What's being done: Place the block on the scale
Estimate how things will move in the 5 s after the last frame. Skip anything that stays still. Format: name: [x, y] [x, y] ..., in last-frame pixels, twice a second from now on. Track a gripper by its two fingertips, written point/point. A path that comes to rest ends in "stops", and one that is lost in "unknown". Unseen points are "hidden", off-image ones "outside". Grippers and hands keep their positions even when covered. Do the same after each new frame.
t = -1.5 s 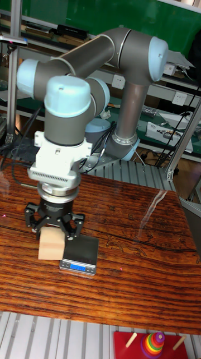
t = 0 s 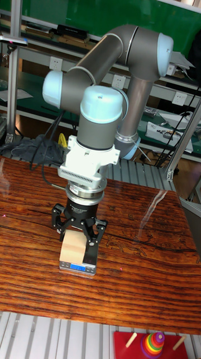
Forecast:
wooden block: [73, 247] [74, 244] [75, 241] [77, 242] [80, 244] [82, 246] stops
black two-finger gripper: [62, 242]/[86, 248] [63, 240]/[87, 245] [64, 237]/[88, 243] [65, 238]/[89, 243] [68, 240]/[92, 245] [71, 242]/[95, 247] [71, 243]/[95, 247] [71, 242]/[95, 247] [70, 242]/[97, 247] [67, 241]/[99, 247] [67, 241]/[95, 246]

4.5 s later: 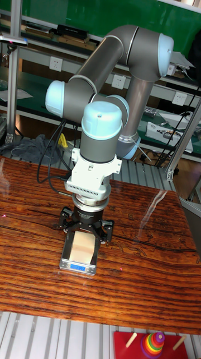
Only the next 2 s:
black two-finger gripper: [67, 241]/[99, 247] [67, 241]/[95, 246] [67, 241]/[92, 246] [67, 239]/[83, 243] [67, 237]/[69, 238]

